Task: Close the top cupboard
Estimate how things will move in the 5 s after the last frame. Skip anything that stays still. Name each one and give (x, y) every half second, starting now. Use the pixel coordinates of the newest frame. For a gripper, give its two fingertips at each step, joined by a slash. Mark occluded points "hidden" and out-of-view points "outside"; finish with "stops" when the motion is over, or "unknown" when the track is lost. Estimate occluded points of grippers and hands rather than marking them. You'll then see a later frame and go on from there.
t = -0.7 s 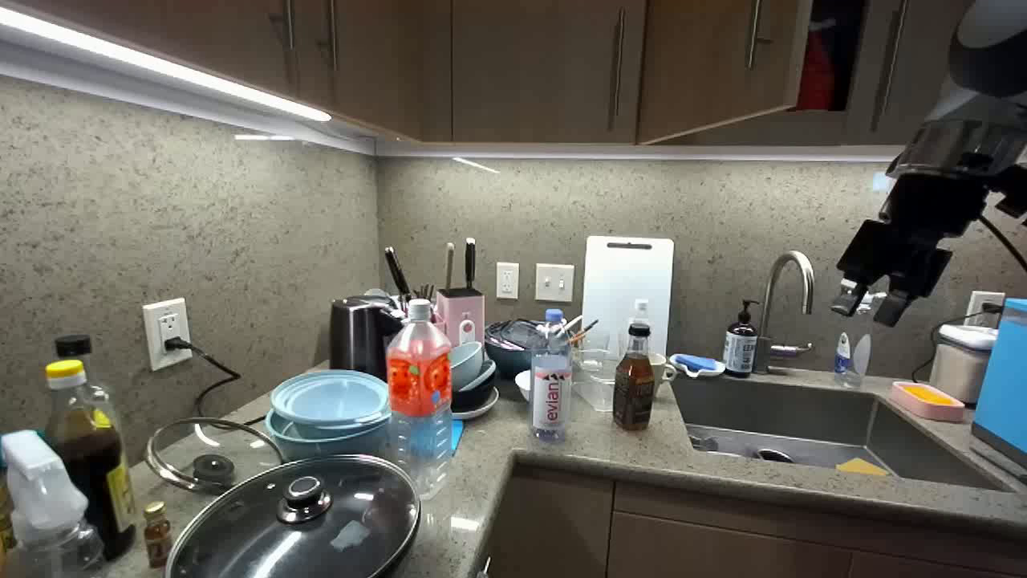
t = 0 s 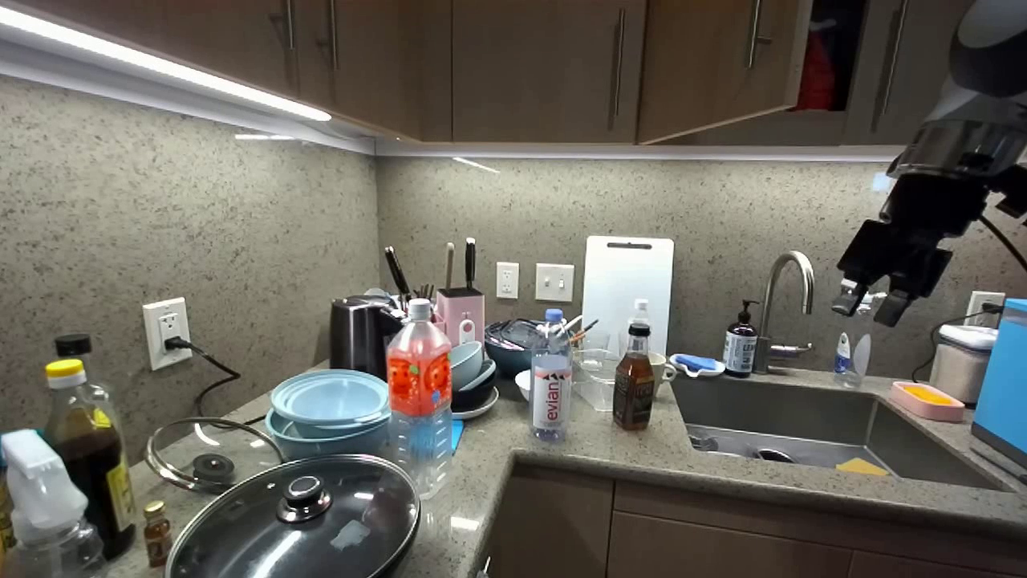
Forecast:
brown wooden cupboard door: (722, 63) (722, 63) (722, 63) (722, 63) (722, 63) (722, 63) (722, 63) (722, 63) (725, 63) (738, 63) (755, 66)
gripper: (882, 325)/(842, 315) (851, 334)/(815, 330) (783, 353)/(753, 368) (738, 303)/(701, 312) (701, 212)/(657, 210) (695, 143)/(647, 132) (698, 131)/(649, 117) (722, 81)/(670, 62) (733, 87)/(682, 67) (775, 83)/(724, 61) (894, 65)/(840, 37)

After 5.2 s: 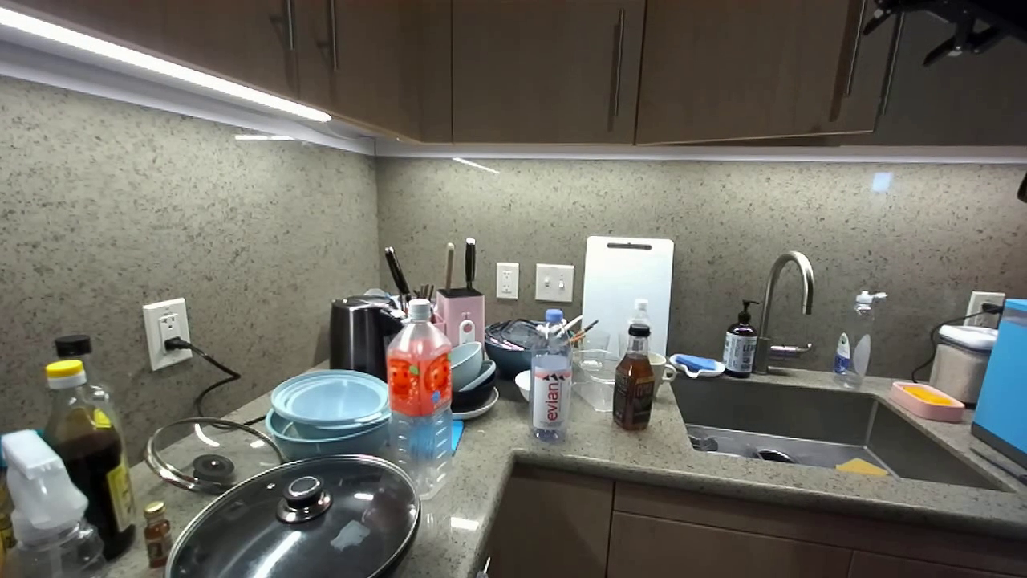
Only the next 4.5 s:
gripper: (925, 59)/(870, 29) (920, 59)/(866, 29) (920, 59)/(866, 29) (920, 59)/(866, 29) (920, 59)/(866, 29) (920, 59)/(865, 29) (808, 106)/(755, 79) (769, 135)/(715, 111) stops

